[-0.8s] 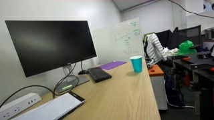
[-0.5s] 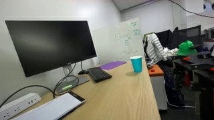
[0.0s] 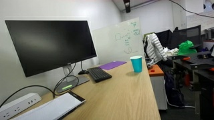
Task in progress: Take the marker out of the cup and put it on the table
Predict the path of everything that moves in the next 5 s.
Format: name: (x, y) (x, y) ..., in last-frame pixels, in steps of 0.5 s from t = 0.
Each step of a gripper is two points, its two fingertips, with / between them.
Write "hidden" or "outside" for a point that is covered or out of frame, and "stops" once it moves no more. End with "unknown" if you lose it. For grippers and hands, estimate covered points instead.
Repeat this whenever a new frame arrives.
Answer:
gripper: (127, 14)/(128, 13) (122, 41)/(125, 42) (125, 45)/(128, 48) (124, 46)/(127, 48) (126, 51)/(128, 54) (128, 54)/(129, 55) (130, 55)/(131, 56) (133, 55)/(135, 56) (136, 57)/(137, 58) (136, 59)/(138, 60) (137, 59)/(138, 60)

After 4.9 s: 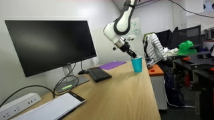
yellow marker: hidden hidden hidden hidden (137, 63) (137, 58) (136, 51) (134, 44) (133, 57) (133, 70) (133, 80)
gripper: (137, 60)/(138, 60) (137, 59)/(139, 60) (138, 59)/(140, 59) (138, 60)/(139, 60) (136, 59)/(137, 59) (136, 53)/(137, 53) (135, 46)/(135, 46) (132, 39)/(133, 39) (126, 48)/(128, 48) (124, 61)/(126, 61) (124, 64)/(126, 64)

